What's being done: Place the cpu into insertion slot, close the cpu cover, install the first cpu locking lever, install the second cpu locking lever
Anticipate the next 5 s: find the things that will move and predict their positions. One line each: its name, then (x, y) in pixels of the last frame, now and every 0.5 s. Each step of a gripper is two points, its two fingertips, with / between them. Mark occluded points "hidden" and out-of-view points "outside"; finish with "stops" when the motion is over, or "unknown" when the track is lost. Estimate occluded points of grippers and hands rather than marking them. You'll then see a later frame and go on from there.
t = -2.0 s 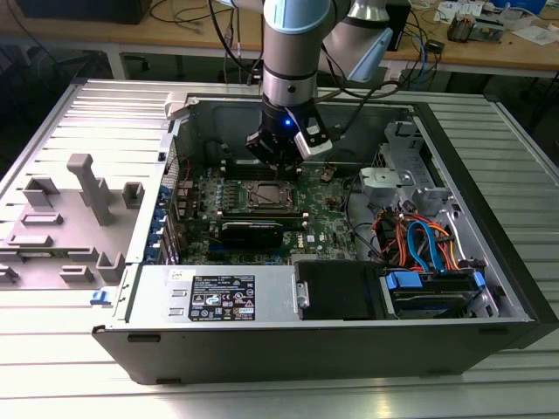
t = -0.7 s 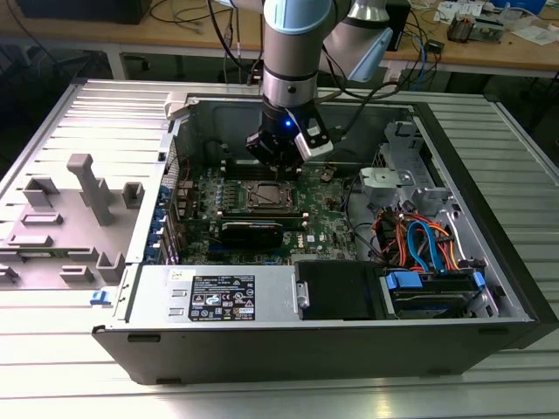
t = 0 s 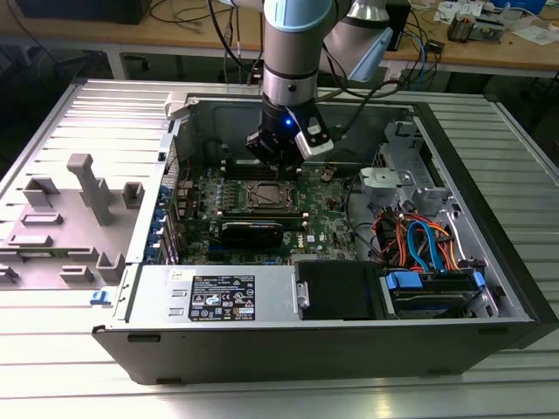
gripper: (280, 178)/(280, 178) (280, 178)/(280, 178) (280, 178)/(280, 178) (280, 179)/(280, 179) (281, 183)/(280, 183) (281, 180)/(280, 180) (281, 181)/(281, 181) (282, 189)/(281, 189) stops

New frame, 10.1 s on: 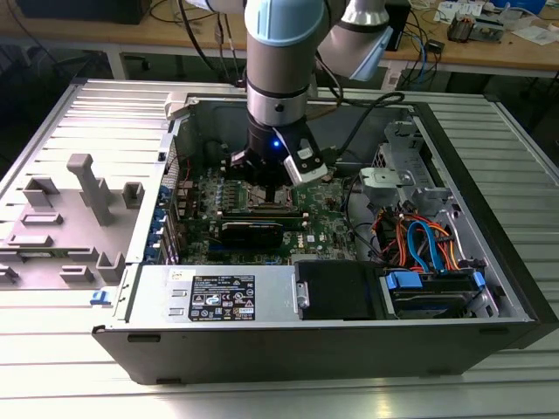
gripper: (270, 197)/(270, 197) (268, 201)/(268, 201) (266, 204)/(265, 204) (262, 205)/(262, 205) stops

